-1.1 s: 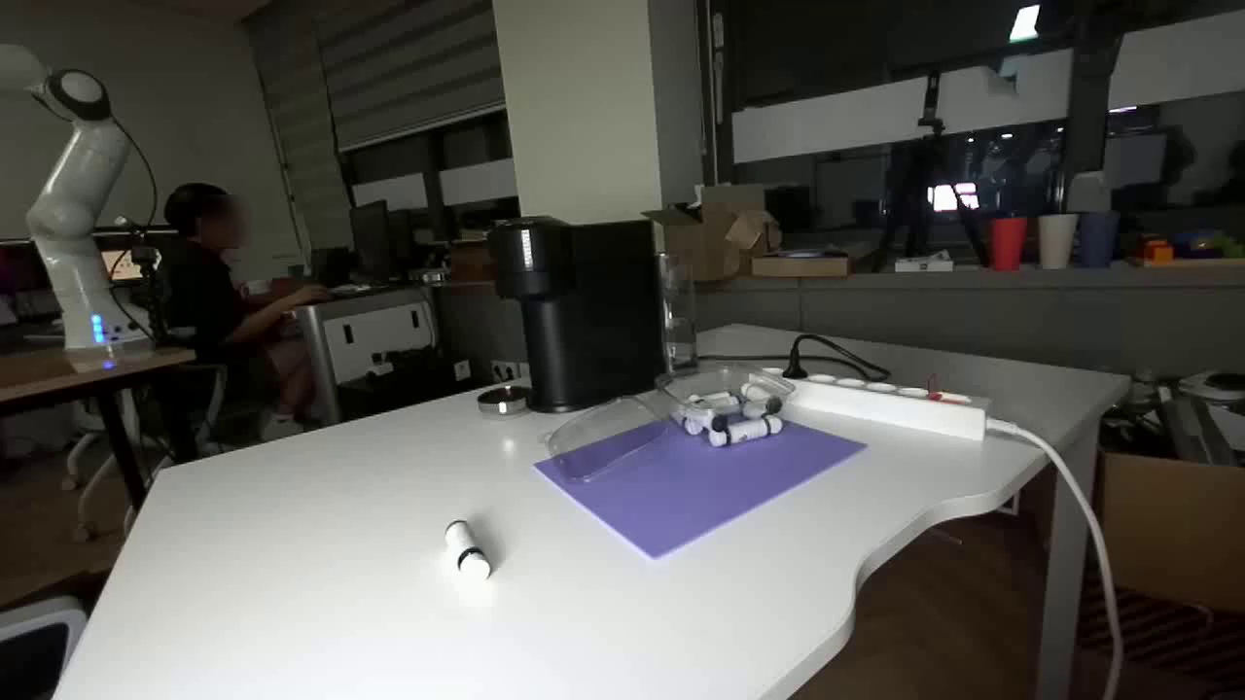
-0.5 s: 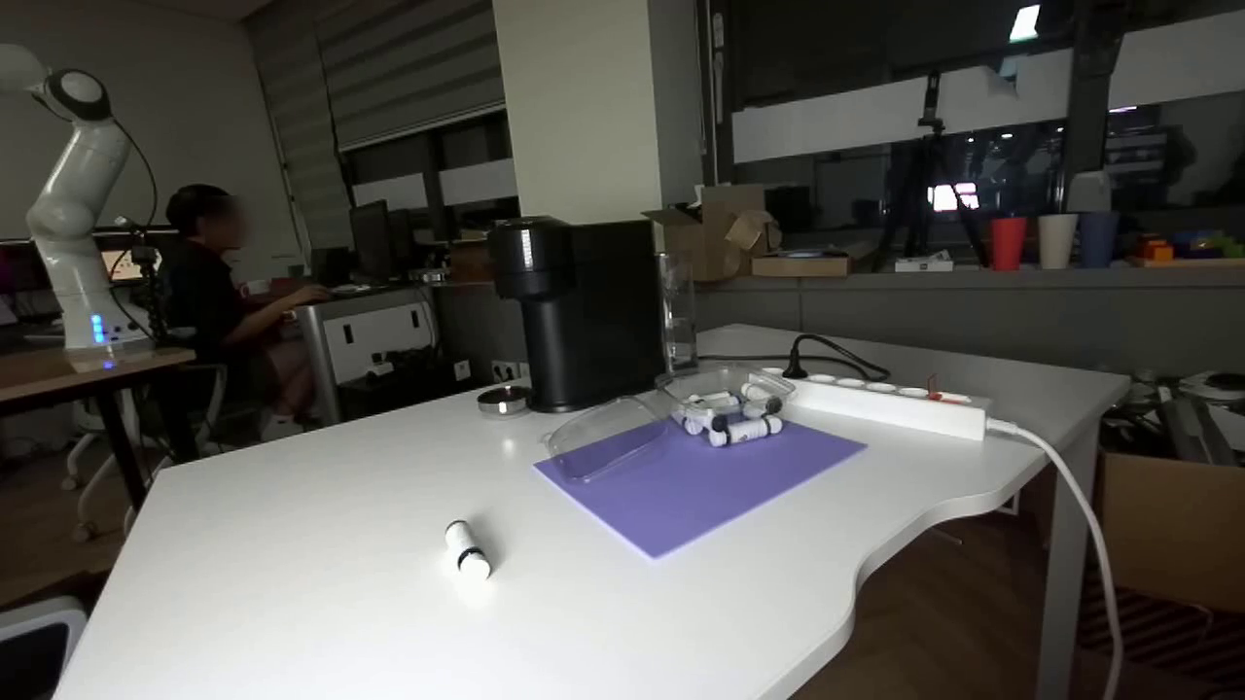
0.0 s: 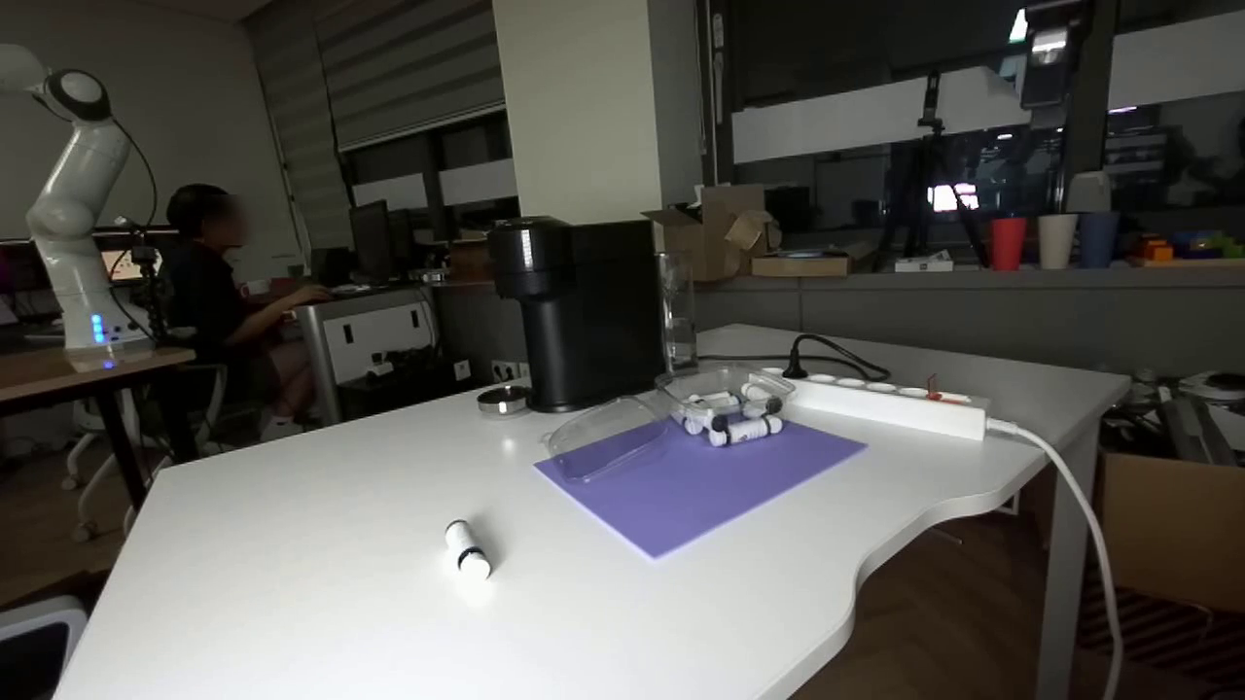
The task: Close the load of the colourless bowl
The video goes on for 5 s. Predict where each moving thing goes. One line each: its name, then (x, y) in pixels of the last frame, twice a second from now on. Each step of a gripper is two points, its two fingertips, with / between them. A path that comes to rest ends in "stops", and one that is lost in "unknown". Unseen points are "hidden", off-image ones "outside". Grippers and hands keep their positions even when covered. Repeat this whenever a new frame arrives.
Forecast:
black robot gripper: (1041, 103)/(996, 113) (997, 340)/(952, 306) (953, 429)/(888, 377) (949, 439)/(879, 385) (944, 438)/(874, 383) (870, 445)/(801, 395) (785, 454)/(716, 409) (700, 462)/(632, 423) (664, 468)/(604, 428) (631, 474)/(579, 431) (634, 471)/(582, 429)

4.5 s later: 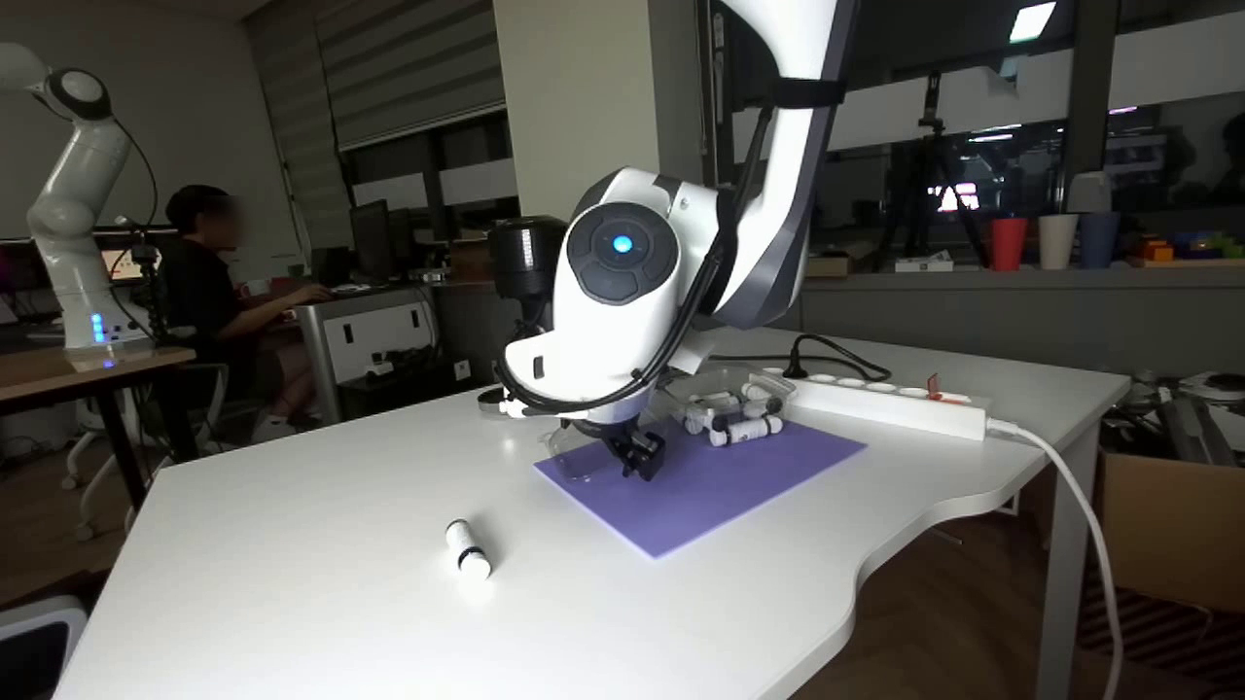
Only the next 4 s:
clear plastic container lid: (607, 439) (606, 435) (605, 430) (620, 401) (634, 371) (674, 354) (711, 360) (718, 376) (720, 377)
black robot gripper: (628, 474)/(578, 432) (634, 471)/(583, 429) (640, 467)/(588, 426) (649, 417)/(599, 385) (658, 368)/(610, 343) (732, 335)/(682, 312) (829, 314)/(781, 291) (861, 332)/(830, 303) (858, 369)/(838, 331)

